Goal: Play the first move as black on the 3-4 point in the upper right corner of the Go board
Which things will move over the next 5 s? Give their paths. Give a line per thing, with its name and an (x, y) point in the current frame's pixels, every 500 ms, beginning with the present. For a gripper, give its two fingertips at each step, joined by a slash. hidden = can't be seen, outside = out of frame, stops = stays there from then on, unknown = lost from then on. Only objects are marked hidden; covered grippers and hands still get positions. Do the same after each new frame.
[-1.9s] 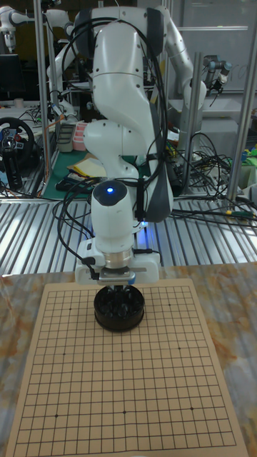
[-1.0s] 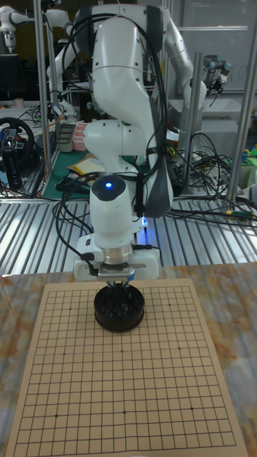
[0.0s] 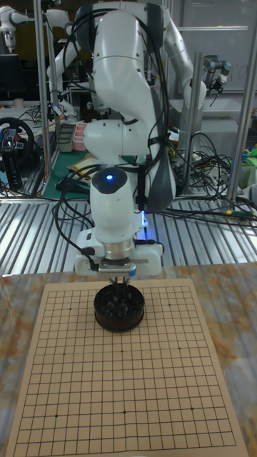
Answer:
black Go stone: (120, 298) (119, 293) (117, 289) (116, 288) (117, 291) (117, 291) (117, 292) (118, 292) stops
robot gripper: (117, 298)/(124, 298) (115, 294)/(122, 294) (113, 291)/(121, 291) (113, 290)/(120, 290) (114, 292)/(121, 292) (114, 293)/(121, 293) (114, 293)/(121, 293) (114, 294)/(122, 294) stops

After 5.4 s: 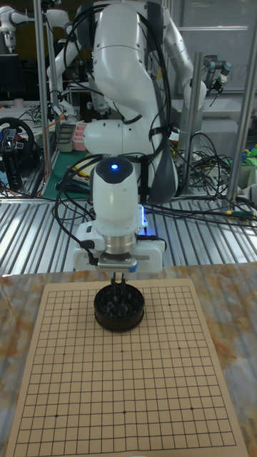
black Go stone: (118, 294) (119, 295) (119, 295) (119, 297) (119, 300) (120, 303) stops
robot gripper: (115, 295)/(122, 295) (115, 296)/(123, 296) (115, 296)/(123, 296) (114, 296)/(124, 297) (112, 297)/(127, 297) (110, 297)/(129, 297) (111, 298)/(128, 298) (112, 299)/(128, 299) (114, 300)/(127, 300) (115, 301)/(126, 301) (116, 302)/(126, 302)

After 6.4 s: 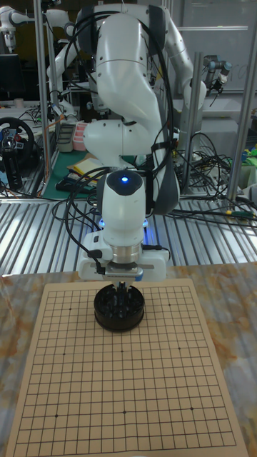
robot gripper: (120, 304)/(124, 305) (119, 305)/(124, 306) (116, 306)/(127, 306) (110, 305)/(133, 306) (106, 305)/(137, 306) (104, 305)/(140, 307) (104, 305)/(139, 307) (104, 305)/(139, 307) (106, 306)/(136, 307) (114, 306)/(129, 307) (119, 306)/(124, 306)

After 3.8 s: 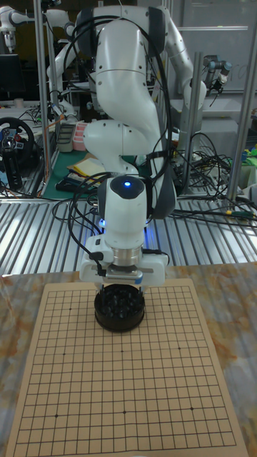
robot gripper: (104, 306)/(139, 308) (111, 306)/(132, 307) (118, 306)/(125, 307) (119, 306)/(123, 306) (118, 306)/(122, 306) (113, 305)/(127, 307) (103, 305)/(138, 308) (102, 304)/(138, 308) (102, 304)/(138, 309) (102, 304)/(136, 309) (105, 304)/(133, 309)

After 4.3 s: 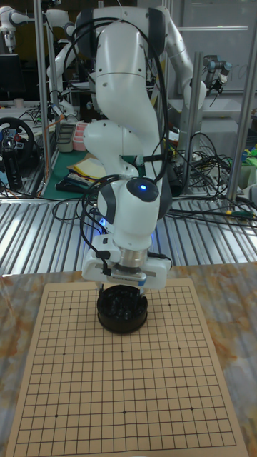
black Go stone: (121, 306) (120, 306) (120, 306) (119, 306) (118, 306) (118, 305) (119, 303) (120, 300) (120, 300) (121, 290) (123, 284)
robot gripper: (101, 304)/(137, 309) (104, 304)/(134, 309) (106, 304)/(131, 308) (110, 305)/(126, 308) (115, 306)/(121, 307) (116, 305)/(121, 305) (117, 302)/(121, 303) (117, 300)/(122, 301) (117, 299)/(122, 300) (118, 290)/(123, 290) (120, 284)/(125, 284)

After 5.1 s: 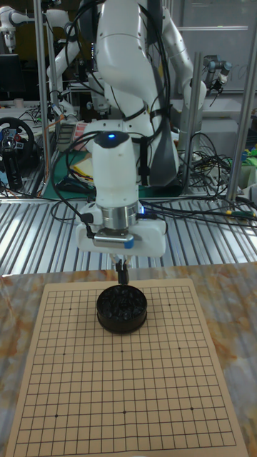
black Go stone: (123, 283) (122, 288) (121, 293) (116, 303) (111, 312) (105, 319) (100, 326) (93, 333) (87, 339) (82, 344) (75, 347)
robot gripper: (121, 283)/(126, 283) (120, 288)/(125, 288) (118, 293)/(123, 294) (113, 303)/(118, 303) (108, 311)/(113, 312) (103, 318)/(108, 319) (97, 325)/(102, 326) (90, 332)/(96, 333) (84, 339)/(89, 340) (79, 343)/(84, 344) (72, 346)/(77, 348)

